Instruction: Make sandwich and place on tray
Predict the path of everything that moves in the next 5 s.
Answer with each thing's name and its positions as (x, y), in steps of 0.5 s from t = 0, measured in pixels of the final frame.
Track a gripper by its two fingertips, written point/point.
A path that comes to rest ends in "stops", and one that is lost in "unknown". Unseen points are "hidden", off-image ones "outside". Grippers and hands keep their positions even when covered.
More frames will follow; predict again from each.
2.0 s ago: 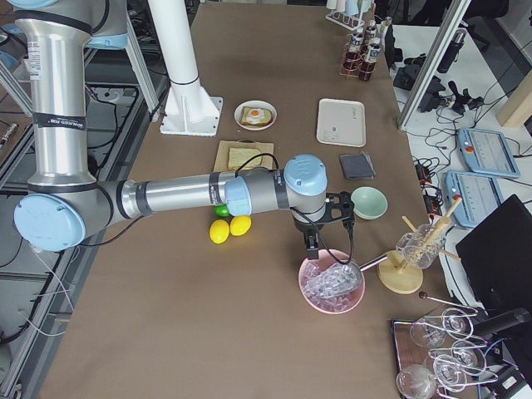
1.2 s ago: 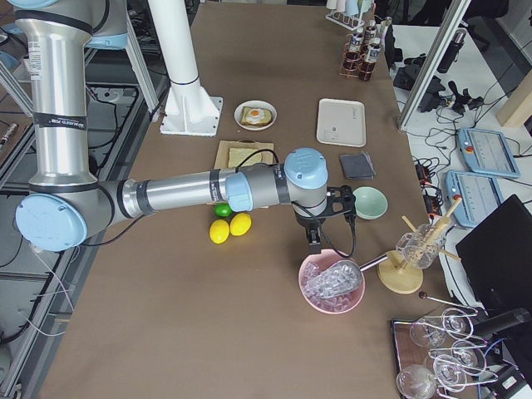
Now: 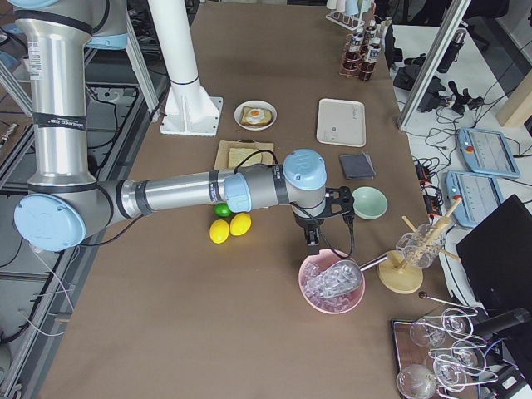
robot's left gripper: outside outside outside outside outside outside outside outside outside (298, 11)/(301, 14) (293, 26)/(298, 29)
robot's right gripper: (310, 221)/(314, 249) (310, 221)/(314, 250) (310, 221)/(314, 249) (308, 222)/(312, 251) (306, 225)/(309, 254) (305, 226)/(308, 255) (305, 220)/(310, 248) (304, 207)/(311, 234) (302, 177)/(307, 202) (295, 157)/(297, 180) (281, 145)/(282, 166)

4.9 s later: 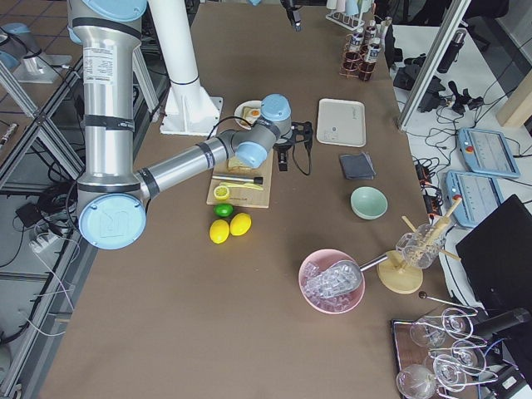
plain bread slice: (244, 159) (244, 159) (244, 159) (244, 159) (244, 159) (244, 159) (245, 157) (250, 148) (254, 138) (257, 130) (257, 124)
robot's right gripper: (284, 147)/(284, 168) (267, 141)/(268, 160) (258, 145)/(259, 162) (254, 152)/(254, 161) (250, 156)/(251, 166) (246, 159)/(247, 169) (245, 162)/(245, 172) (248, 164)/(248, 166) (250, 152)/(250, 154) (258, 120)/(258, 122) (255, 110)/(255, 112)

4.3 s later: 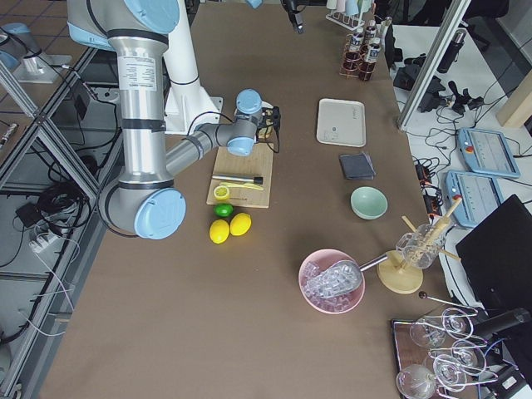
plain bread slice: (257, 132) (257, 126) (257, 120) (257, 114) stops
robot's left gripper: (296, 28)/(301, 31) (297, 28)/(302, 31) (297, 28)/(302, 32) (297, 28)/(302, 32) (298, 28)/(302, 32) (295, 35)/(299, 38) (284, 58)/(289, 60) (275, 74)/(277, 76) (267, 84)/(269, 86) (260, 94)/(261, 97) (260, 98)/(261, 100)
robot's right gripper: (255, 133)/(255, 135) (256, 111)/(256, 112) (257, 113)/(257, 114) (258, 114)/(258, 120) (264, 104)/(264, 122) (273, 96)/(272, 115) (289, 103)/(286, 124) (293, 116)/(289, 137) stops

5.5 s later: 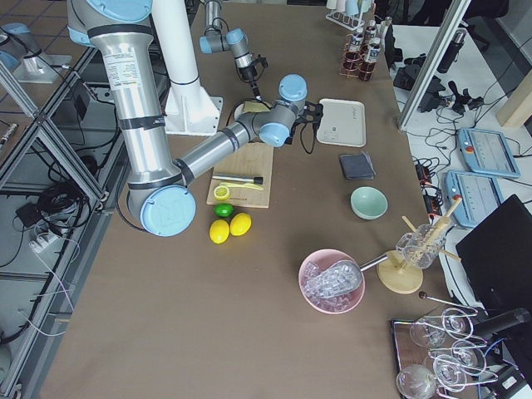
plain bread slice: (257, 112) (260, 112) (268, 109) (283, 103) (299, 97) (315, 100) (332, 107) (345, 112) stops
round white plate: (255, 116) (258, 115) (266, 112) (281, 106) (296, 100) (312, 103) (329, 111) (342, 117) stops
bread slice with fried egg: hidden hidden hidden hidden (303, 100) (314, 105) (331, 112) (343, 118) stops
robot's left gripper: (260, 100)/(260, 101) (260, 102)/(260, 103) (260, 102)/(260, 102) (264, 95)/(264, 95) (284, 87)/(284, 87) (315, 92)/(316, 93) (329, 102)/(329, 102) (330, 105)/(331, 105) (329, 104)/(333, 105) (326, 98)/(331, 99) (312, 82)/(321, 85)

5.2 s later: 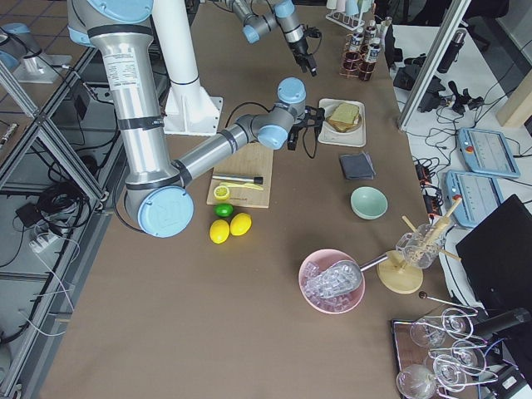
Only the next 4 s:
robot's left gripper: (306, 71)/(314, 74) (299, 51)/(304, 58) (309, 14)/(311, 26) outside outside outside outside stops
robot's right gripper: (297, 127)/(293, 147) (307, 151)/(307, 171) (308, 189)/(313, 210) (301, 214)/(307, 239) (294, 225)/(298, 253) (294, 228)/(297, 256) (295, 228)/(298, 256) (295, 229)/(298, 256) (294, 235)/(297, 262)

